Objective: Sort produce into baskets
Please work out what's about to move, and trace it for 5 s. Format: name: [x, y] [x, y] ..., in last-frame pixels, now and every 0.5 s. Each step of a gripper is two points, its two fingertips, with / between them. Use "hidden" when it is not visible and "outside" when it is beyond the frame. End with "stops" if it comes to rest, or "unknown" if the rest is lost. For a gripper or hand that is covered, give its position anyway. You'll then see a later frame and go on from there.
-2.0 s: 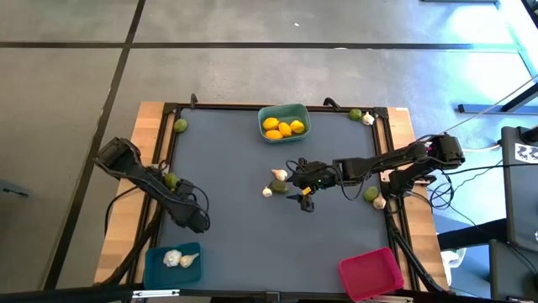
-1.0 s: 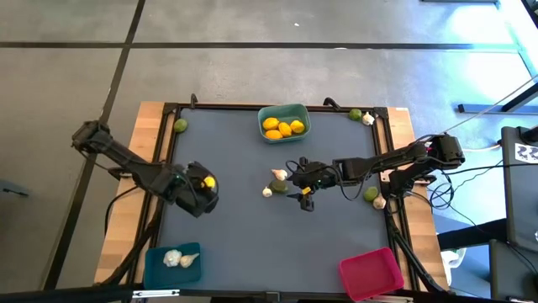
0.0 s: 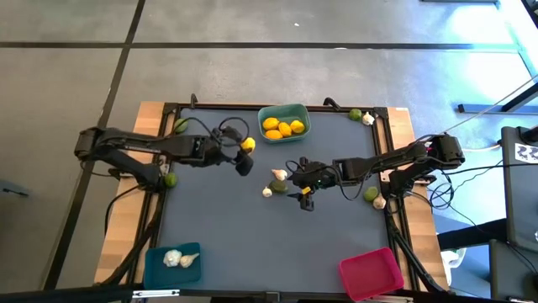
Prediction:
yellow lemon: [248, 145] [258, 136] [265, 129] [269, 118] [272, 111] [270, 114] stops
robot's left gripper: [244, 143]/[251, 149] [255, 135]/[261, 141] [261, 130]/[267, 135] [268, 115]/[273, 120] [270, 113]/[276, 117] [269, 115]/[274, 121] [266, 115]/[274, 123] [268, 114]/[276, 123] [271, 136]/[277, 148] [270, 158]/[272, 172] [266, 176]/[269, 189]

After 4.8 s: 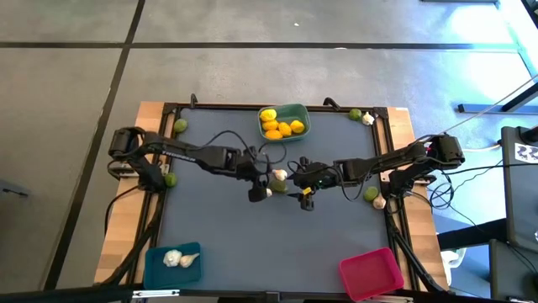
robot's left gripper: [268, 169]/[270, 183] [265, 184]/[268, 197] [268, 187]/[271, 200] [269, 191]/[270, 196] [266, 191]/[266, 196] [254, 197]/[255, 201] [236, 216]/[237, 221] [212, 243]/[214, 248] [192, 259]/[194, 263] [192, 257]/[195, 262] [189, 252]/[195, 261]

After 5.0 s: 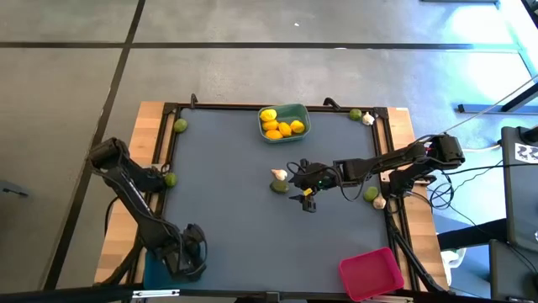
robot's left gripper: [189, 252]/[195, 261] [194, 248]/[200, 257] [222, 215]/[228, 223] [249, 189]/[255, 198] [266, 178]/[272, 186] [280, 171]/[287, 179] [287, 164]/[293, 172] [283, 163]/[292, 174] [278, 166]/[287, 176] [279, 170]/[287, 180] [280, 172]/[284, 178]
robot's right gripper: [289, 198]/[289, 183] [289, 198]/[289, 183] [289, 198]/[289, 183] [293, 201]/[293, 186] [302, 203]/[301, 188] [314, 208]/[314, 192] stops

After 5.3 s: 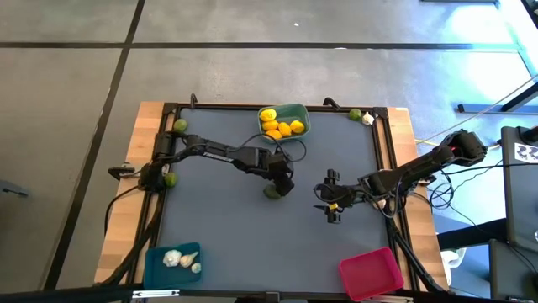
robot's left gripper: [280, 172]/[284, 177] [274, 179]/[278, 186] [252, 207]/[255, 215] [222, 243]/[226, 251] [194, 263]/[199, 271] [182, 254]/[187, 261] [183, 249]/[193, 259] [185, 248]/[195, 259] [187, 229]/[197, 241] [191, 202]/[201, 214] [195, 182]/[203, 195]

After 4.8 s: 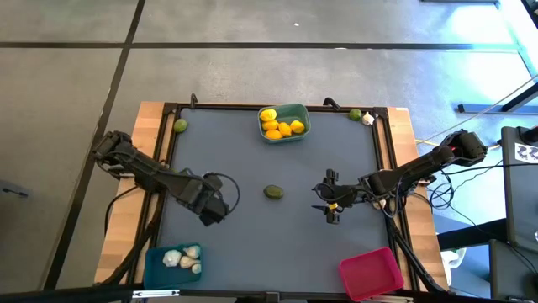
green lime: hidden hidden hidden [170, 179] [170, 179] [171, 179] [176, 177] [181, 176] [201, 177] [229, 180] [258, 184]
robot's left gripper: [196, 190]/[205, 202] [187, 177]/[195, 189] [175, 175]/[185, 189] [170, 171]/[178, 187] [171, 170]/[178, 185] [168, 171]/[172, 187] [168, 174]/[170, 186] [175, 173]/[177, 183] [192, 170]/[197, 180] [225, 174]/[230, 184] [264, 181]/[267, 192]
robot's right gripper: [311, 206]/[312, 191] [311, 206]/[312, 191] [311, 206]/[312, 191] [311, 206]/[312, 191] [311, 206]/[312, 190] [311, 205]/[312, 190] [311, 205]/[312, 190] [311, 206]/[312, 190] [311, 206]/[312, 190] [308, 205]/[309, 190] [301, 203]/[300, 186]

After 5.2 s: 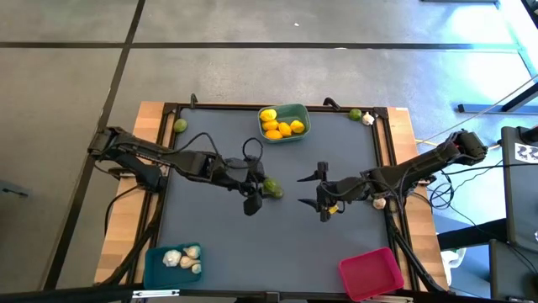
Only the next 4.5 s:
green lime: [270, 185] [281, 187] [293, 188] [296, 191] [301, 199] [325, 223] [348, 250] [363, 266] [364, 267] [367, 285]
robot's left gripper: [272, 184]/[274, 195] [291, 190]/[293, 200] [298, 187]/[301, 196] [298, 187]/[301, 196] [294, 186]/[297, 200] [289, 181]/[292, 196] [289, 181]/[291, 197] [288, 175]/[291, 191] stops
robot's right gripper: [298, 199]/[297, 182] [296, 198]/[295, 180] [295, 199]/[293, 183] [293, 197]/[292, 187] [299, 207]/[297, 196] [325, 233]/[322, 222] [349, 260]/[345, 249] [364, 278]/[364, 269] [363, 276]/[364, 266] [368, 281]/[369, 267]

